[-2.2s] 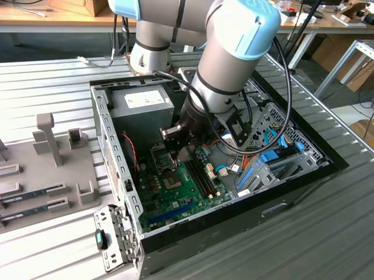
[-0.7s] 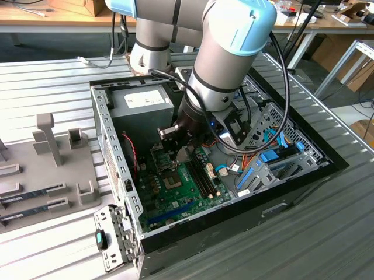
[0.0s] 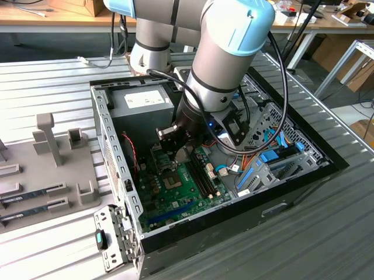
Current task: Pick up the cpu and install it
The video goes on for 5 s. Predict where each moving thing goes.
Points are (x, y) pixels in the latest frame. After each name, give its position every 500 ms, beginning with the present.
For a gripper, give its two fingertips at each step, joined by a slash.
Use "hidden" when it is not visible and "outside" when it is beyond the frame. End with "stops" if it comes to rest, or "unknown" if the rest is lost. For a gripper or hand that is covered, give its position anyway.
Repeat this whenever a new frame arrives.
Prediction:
square silver CPU chip: (182, 155) (182, 155) (182, 156) (182, 157) (181, 159) (179, 160) (177, 162) (175, 165) (174, 169) (174, 172) (174, 173)
gripper: (188, 154)/(173, 158) (188, 154)/(173, 158) (188, 155)/(173, 158) (189, 157)/(173, 160) (191, 162)/(175, 166) (188, 161)/(173, 165) (186, 162)/(171, 166) (180, 164)/(165, 169) (180, 167)/(165, 171) (180, 170)/(165, 174) (180, 172)/(165, 176)

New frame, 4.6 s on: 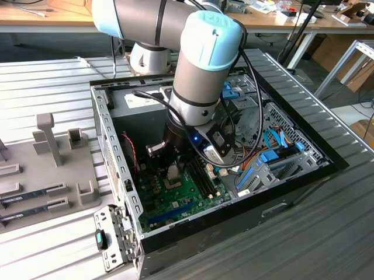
square silver CPU chip: (174, 172) (174, 173) (174, 173) (174, 174) (174, 175) (174, 176) (174, 177) stops

